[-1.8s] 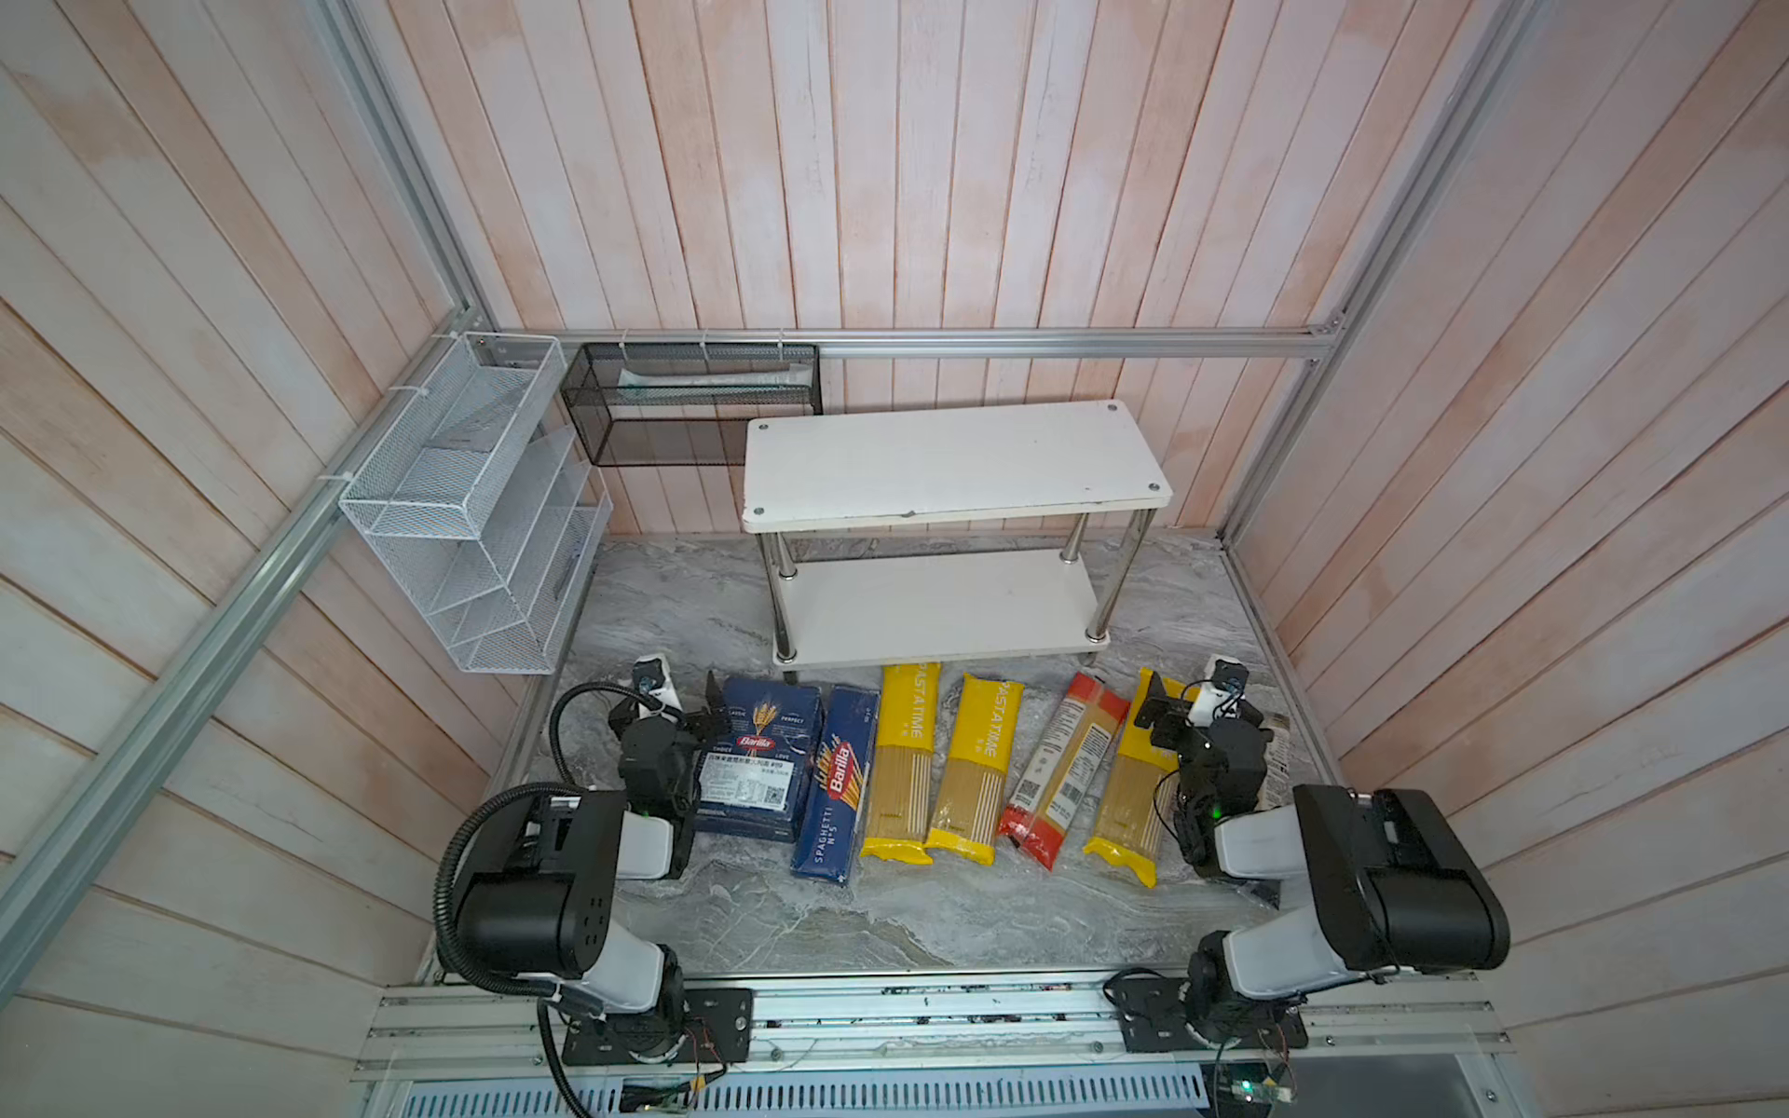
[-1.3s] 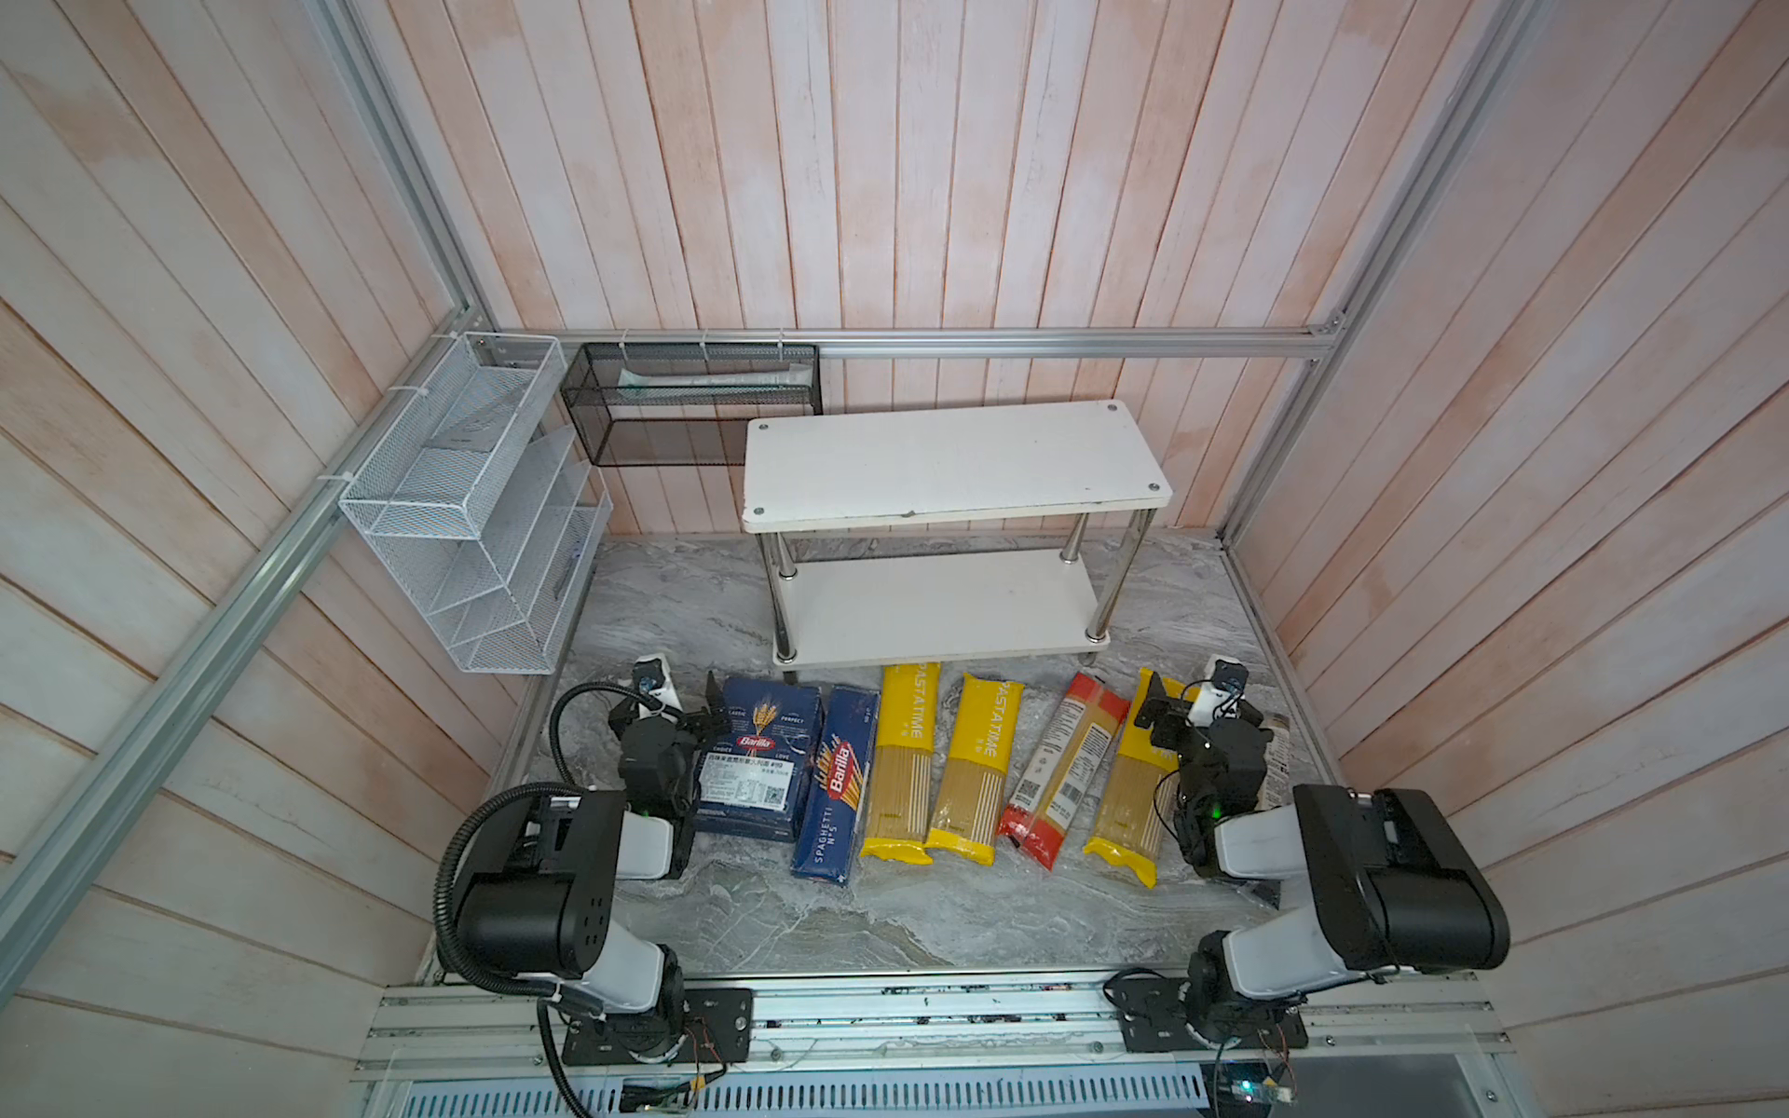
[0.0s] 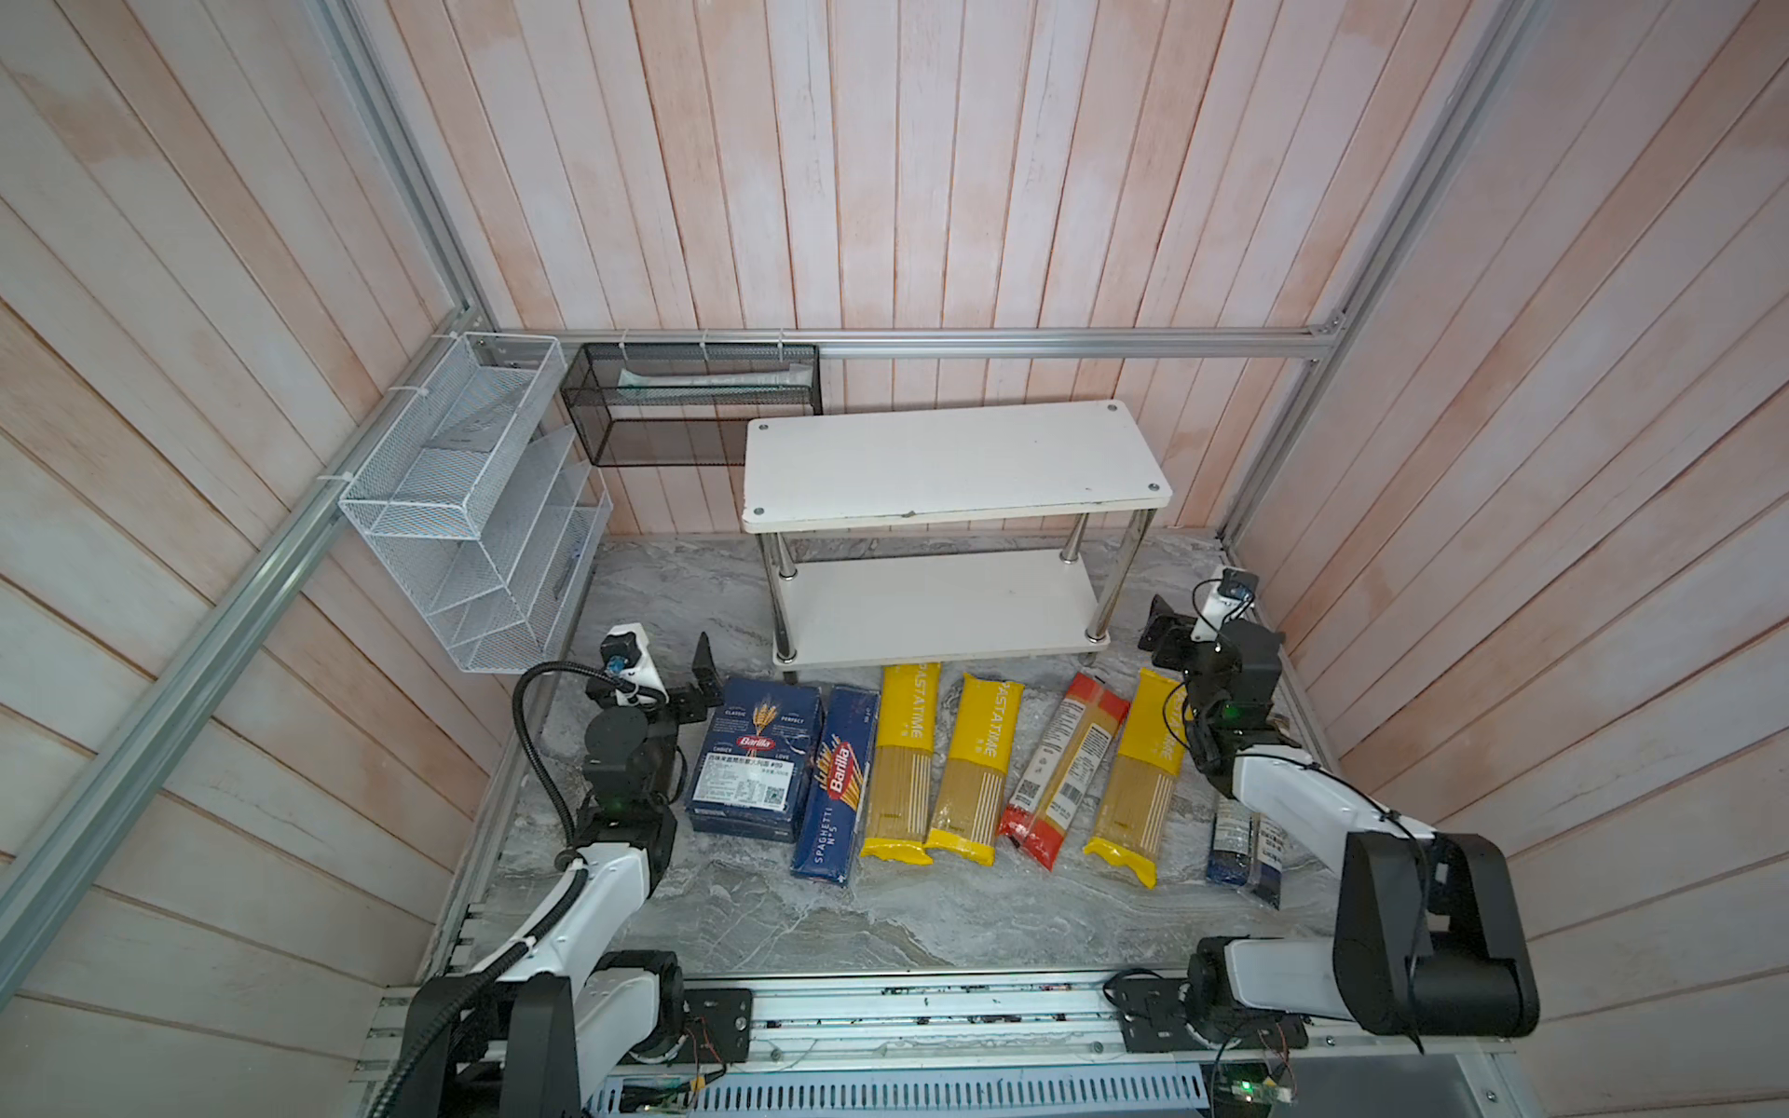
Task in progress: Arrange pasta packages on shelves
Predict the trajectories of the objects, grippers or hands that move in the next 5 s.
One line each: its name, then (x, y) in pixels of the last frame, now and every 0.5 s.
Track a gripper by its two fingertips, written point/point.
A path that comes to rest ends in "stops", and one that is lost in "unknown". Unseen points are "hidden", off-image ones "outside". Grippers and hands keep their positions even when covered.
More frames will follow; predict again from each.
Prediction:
robot's left gripper: (629, 648)/(704, 638) (680, 695)/(746, 694) (698, 695)/(761, 700) stops
robot's right gripper: (1156, 601)/(1217, 614) (1063, 700)/(1116, 715) (1060, 736)/(1113, 758) (1052, 754)/(1105, 778) (1043, 765)/(1097, 789) stops

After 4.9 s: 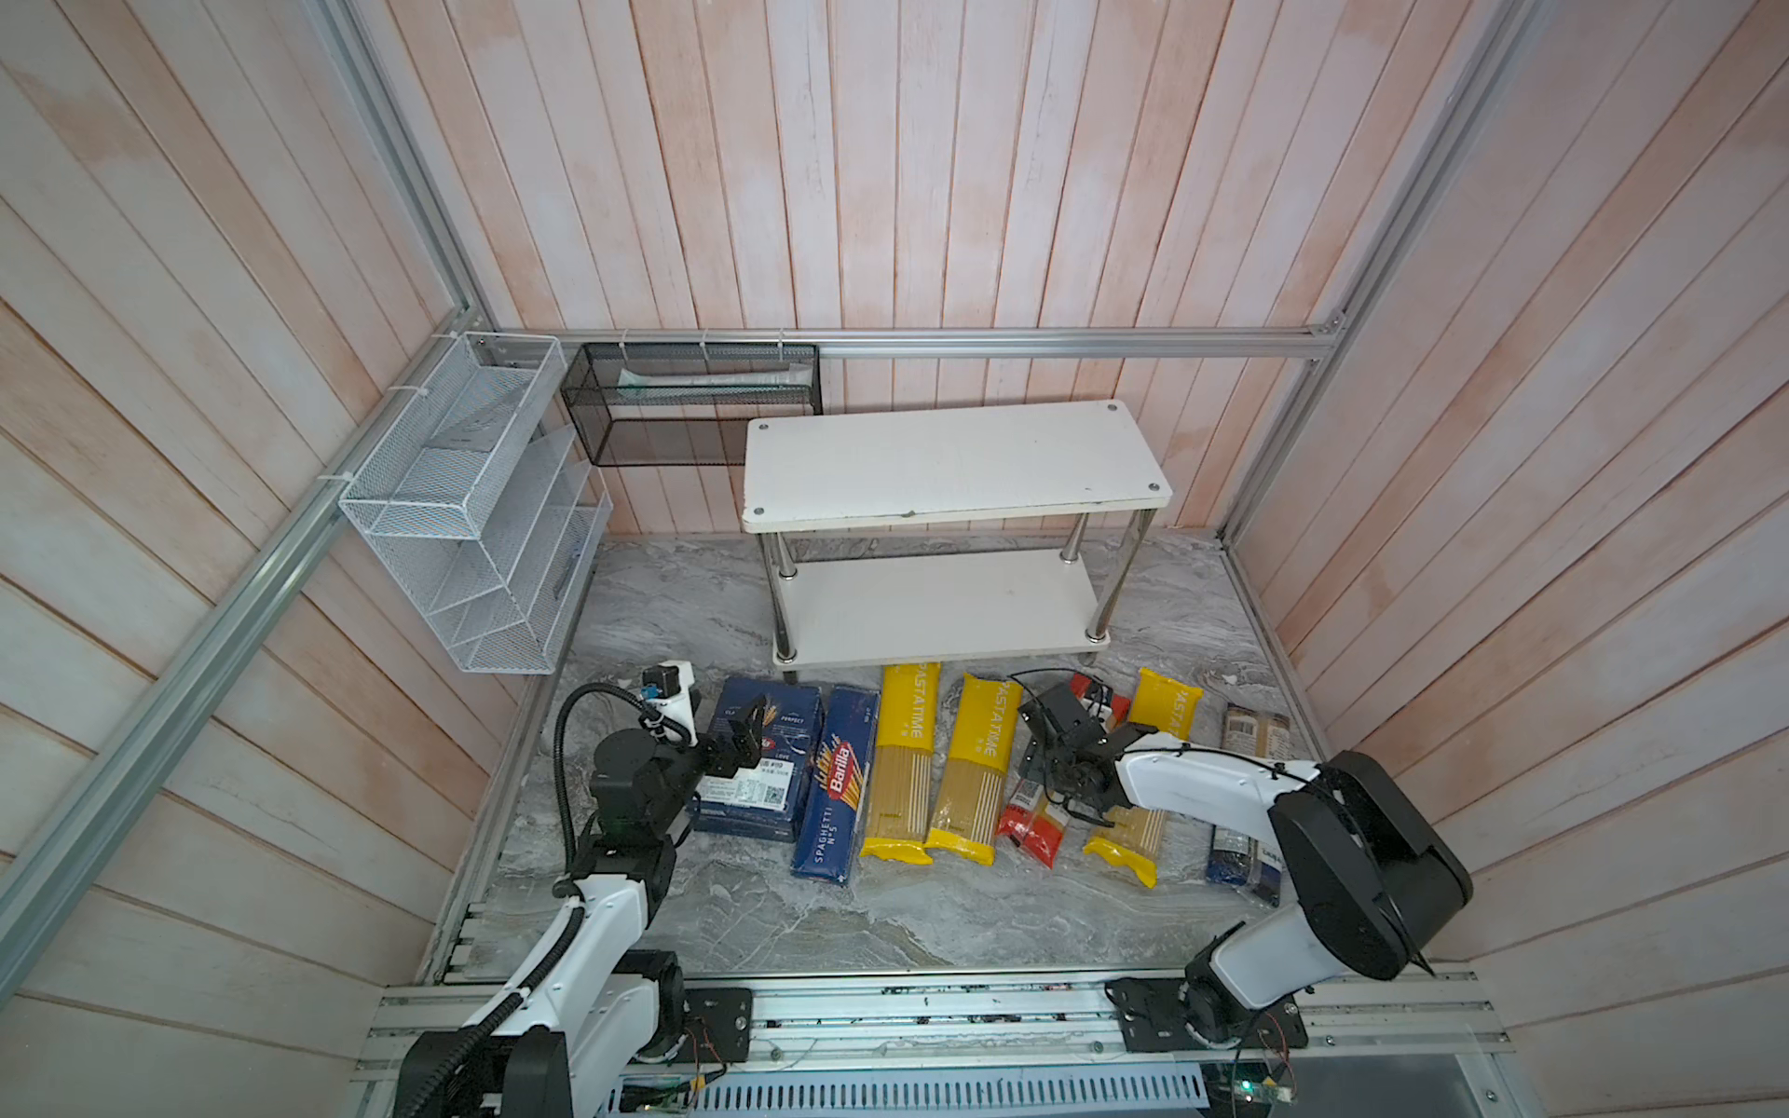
red spaghetti bag: (1062, 766) (1064, 776) (1065, 785) (1066, 777) (1067, 775) (1071, 783) (1073, 781) (1078, 757) (1082, 736) (1091, 706) (1108, 666)
robot's right gripper: (1037, 761)/(1085, 782) (1050, 771)/(1085, 787) (1044, 779)/(1096, 800) (1040, 769)/(1091, 787) (1051, 771)/(1084, 783) (1057, 778)/(1081, 787) (1070, 782)/(1089, 788) (1079, 763)/(1094, 767) (1072, 731)/(1087, 735) (1071, 680)/(1086, 683) (1095, 667)/(1111, 669)

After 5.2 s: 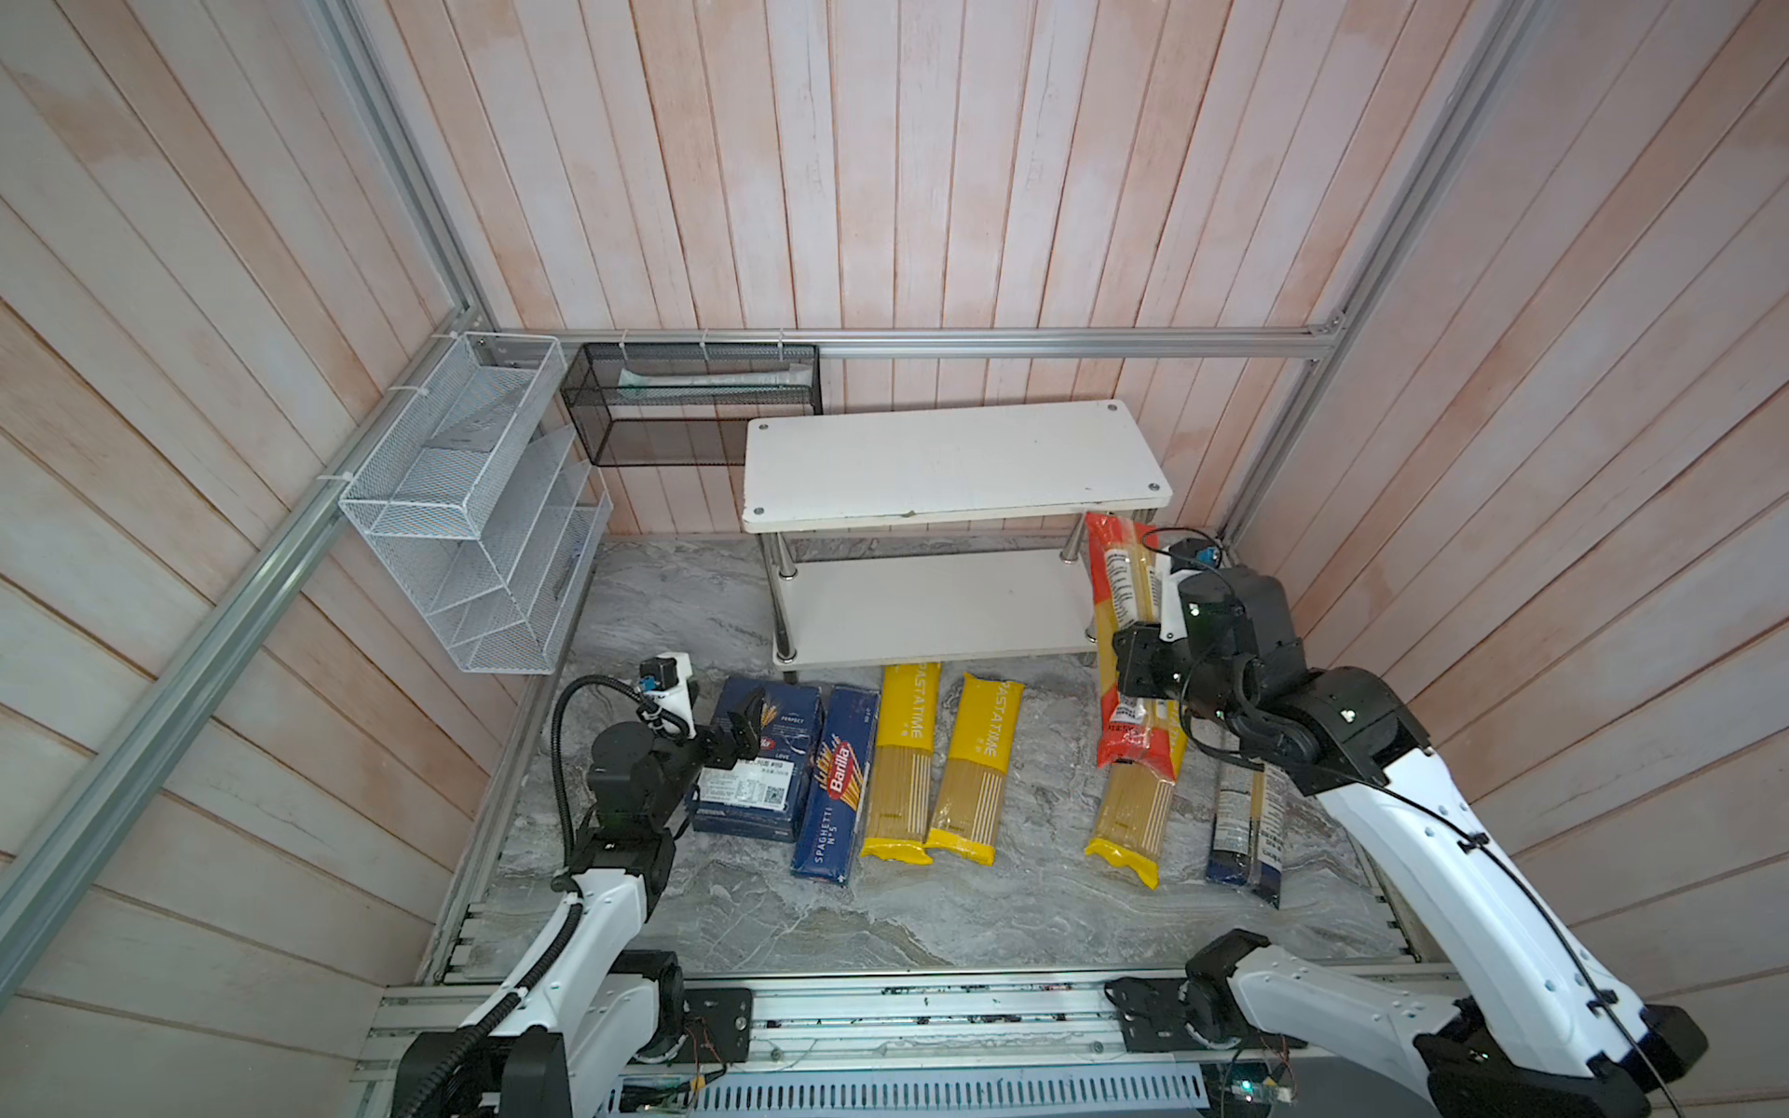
red spaghetti bag: (1129, 643) (1154, 548) (1149, 500) (1138, 440) (1131, 422) (1127, 414) (1129, 416) (1129, 422) (1118, 456) stops
robot's right gripper: (1116, 638)/(1133, 640) (1139, 544)/(1157, 546) (1137, 497)/(1152, 499) (1126, 436)/(1141, 438) (1112, 408)/(1125, 411) (1113, 411)/(1125, 413) (1118, 413)/(1130, 416) (1117, 413)/(1133, 417) (1128, 378)/(1154, 384) (1129, 458)/(1157, 461) (1163, 508)/(1197, 512)

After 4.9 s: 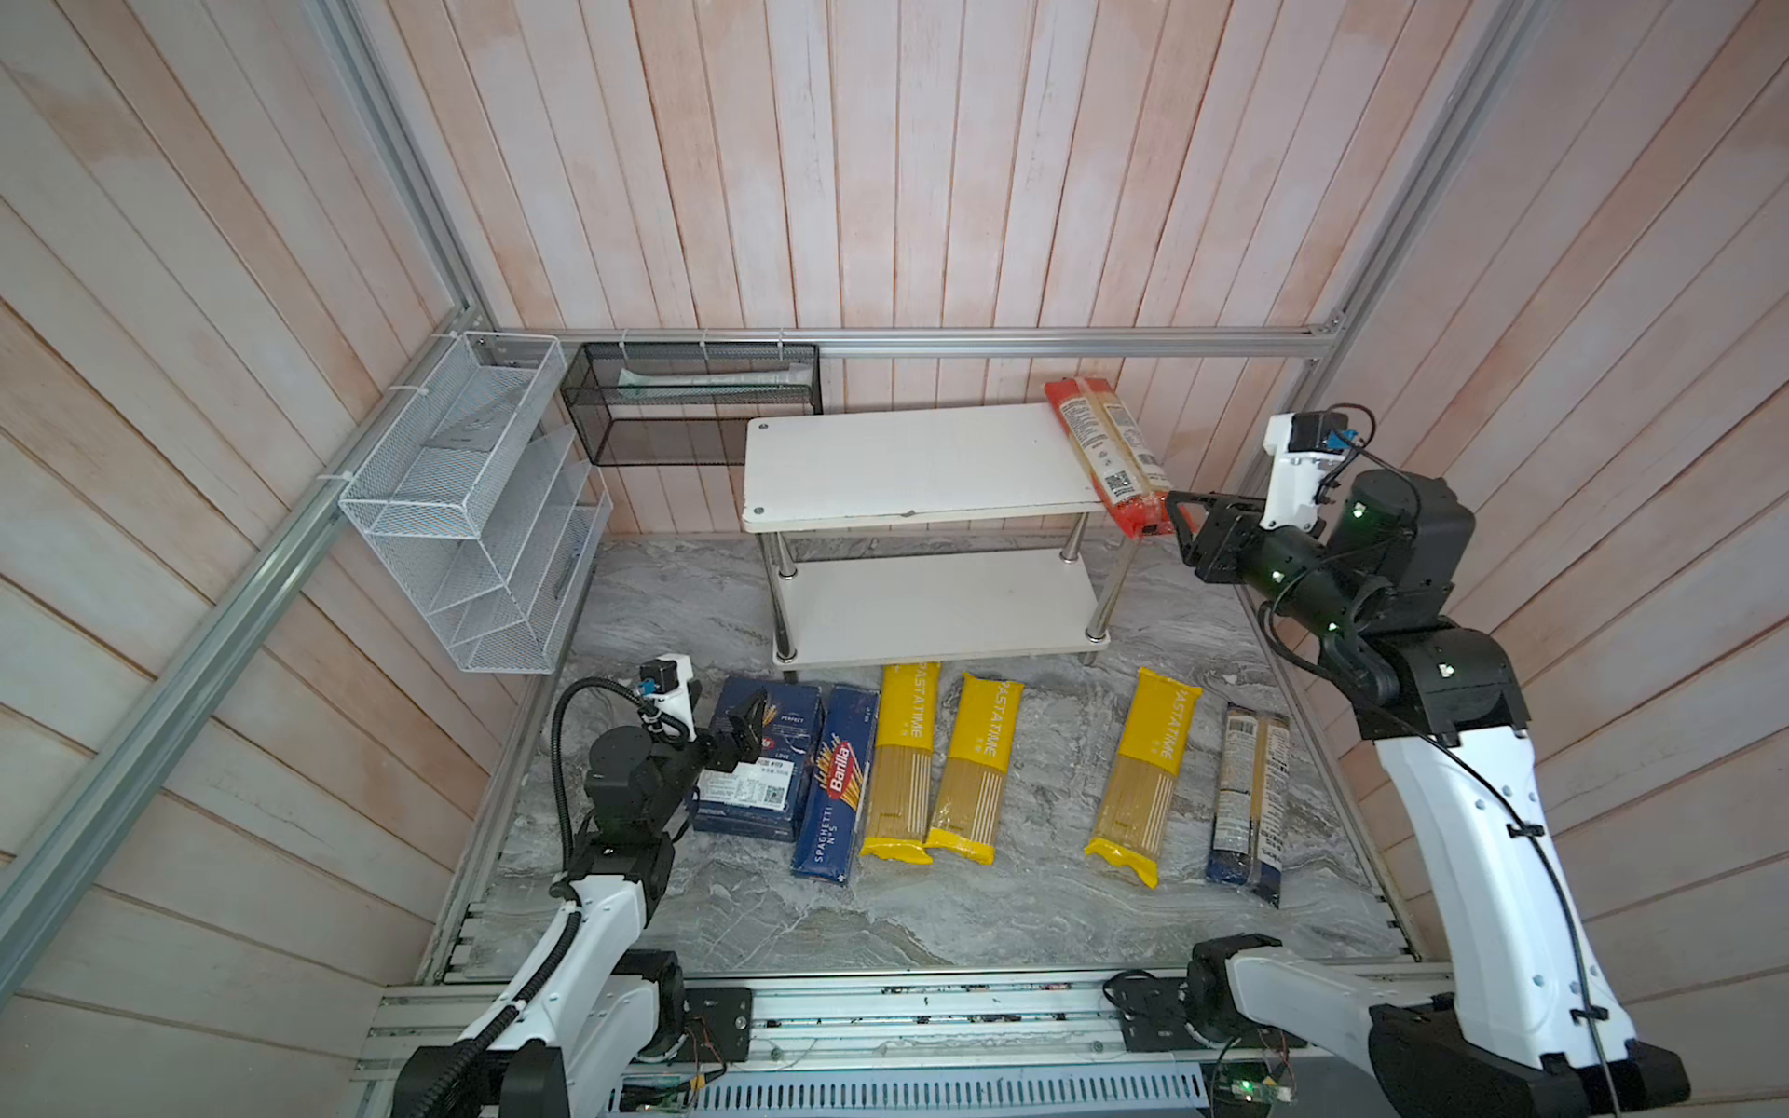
robot's right gripper: (1168, 497)/(1202, 500) (1141, 527)/(1174, 530) (1125, 527)/(1156, 531) (1101, 524)/(1130, 527) (1090, 524)/(1119, 527) (1082, 541)/(1112, 540) (1037, 652)/(1068, 643) (1075, 720)/(1111, 721) (1111, 739)/(1156, 754) (1130, 756)/(1181, 784) (1135, 764)/(1190, 799)

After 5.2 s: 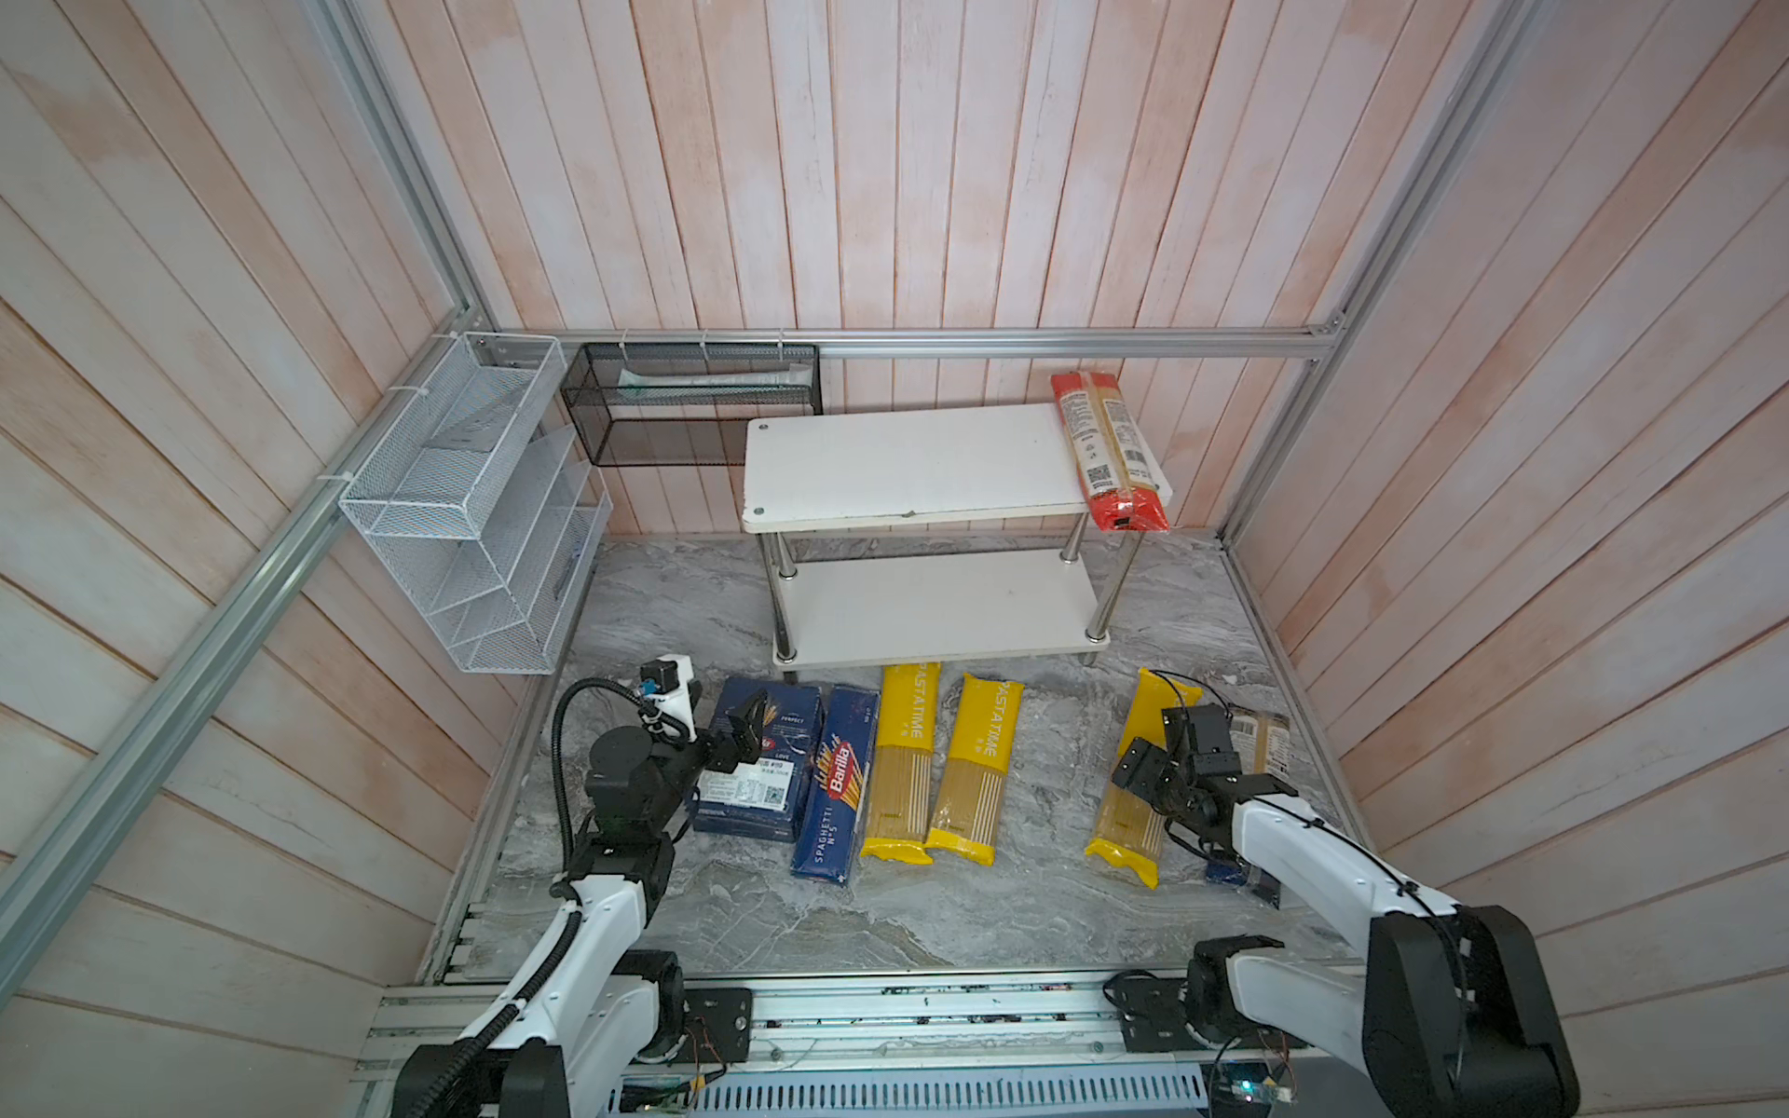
yellow spaghetti bag: (1143, 777) (1143, 777) (1143, 777) (1143, 777) (1143, 777) (1131, 777) (1120, 777) (1118, 777) (1113, 773) stops
robot's right gripper: (1128, 766)/(1187, 803) (1114, 758)/(1173, 790) (1112, 760)/(1172, 788) (1113, 761)/(1172, 785) (1115, 764)/(1170, 786) (1105, 764)/(1152, 780) (1093, 770)/(1138, 786) (1091, 769)/(1139, 786) (1100, 768)/(1124, 776) (1098, 768)/(1118, 775) (1093, 774)/(1108, 778)

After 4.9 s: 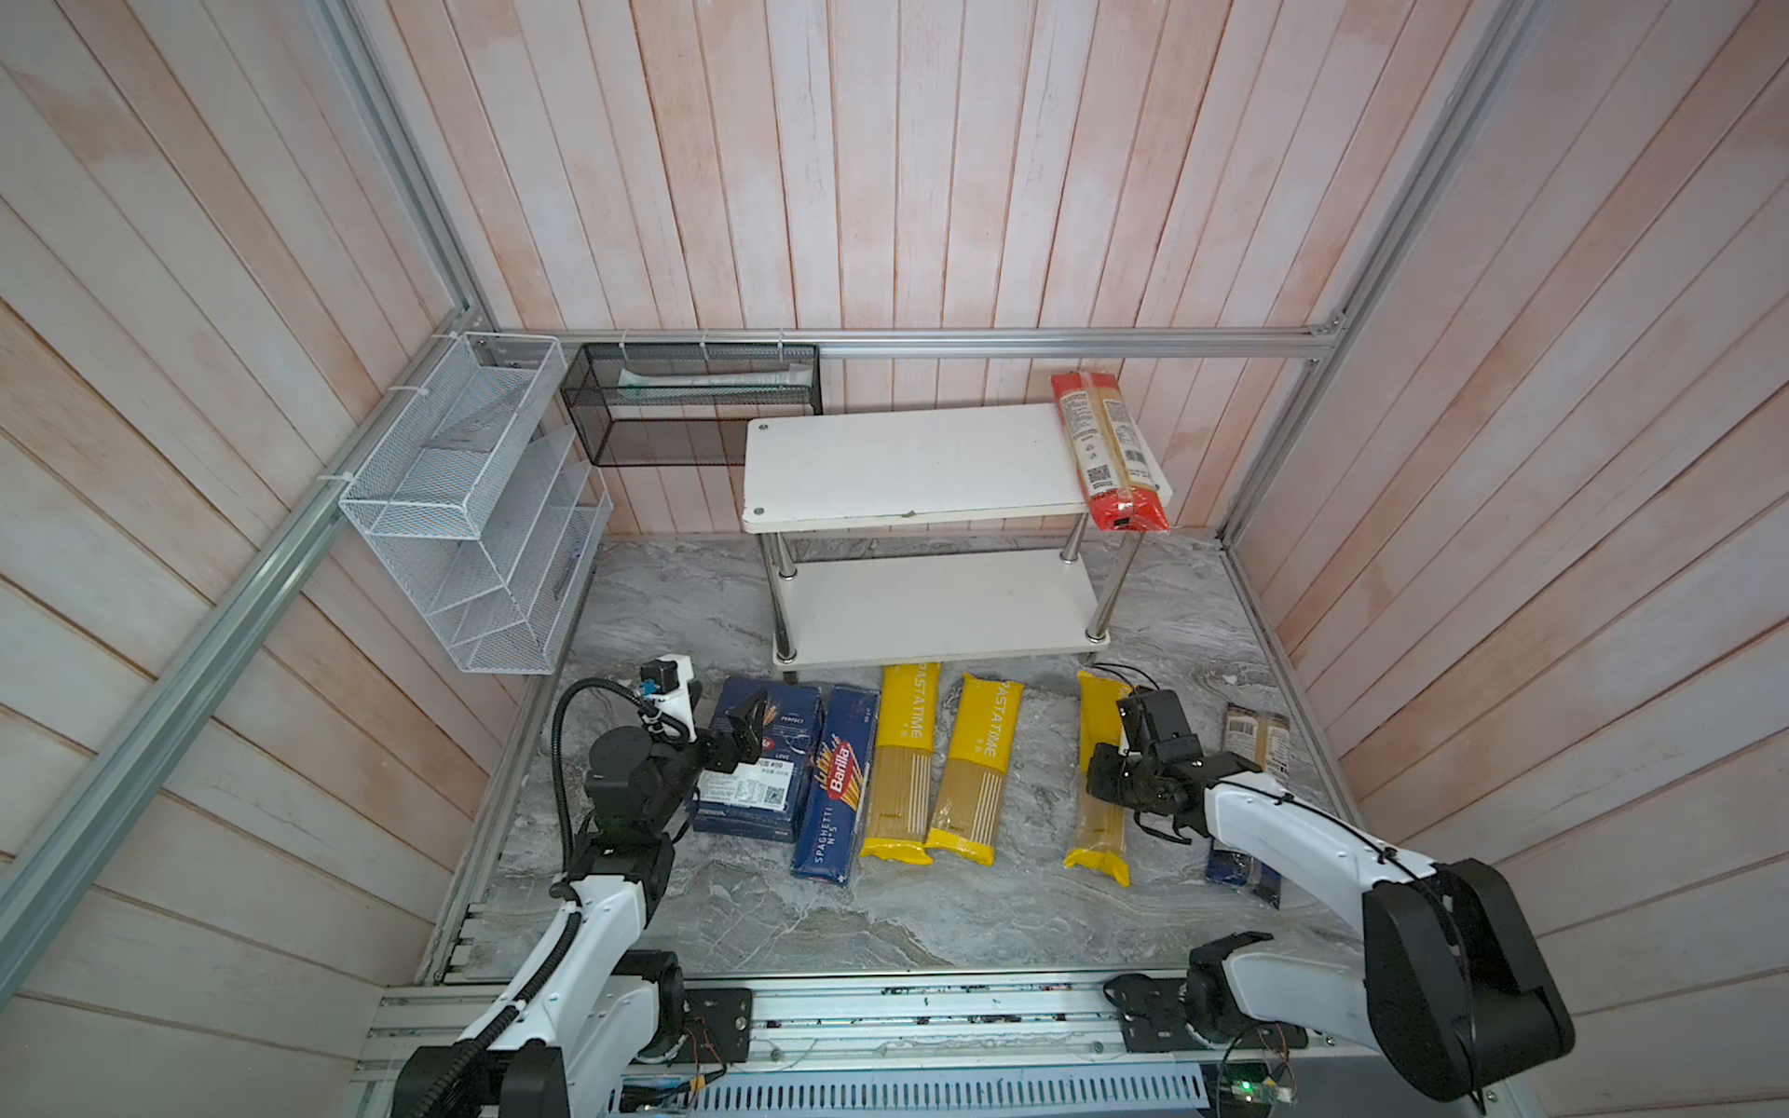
yellow spaghetti bag: (1104, 777) (1102, 770) (1092, 764) (1054, 741) (1029, 718) (1019, 682) (1015, 657) (1015, 621) (1020, 544) (1024, 488) (1034, 456)
robot's right gripper: (1093, 773)/(1110, 778) (1089, 769)/(1103, 772) (1081, 764)/(1093, 765) (1044, 737)/(1055, 737) (1021, 722)/(1032, 719) (1012, 682)/(1023, 677) (1010, 659)/(1020, 654) (1007, 626)/(1018, 621) (1012, 550)/(1024, 546) (1007, 494)/(1020, 492) (1026, 449)/(1039, 448)

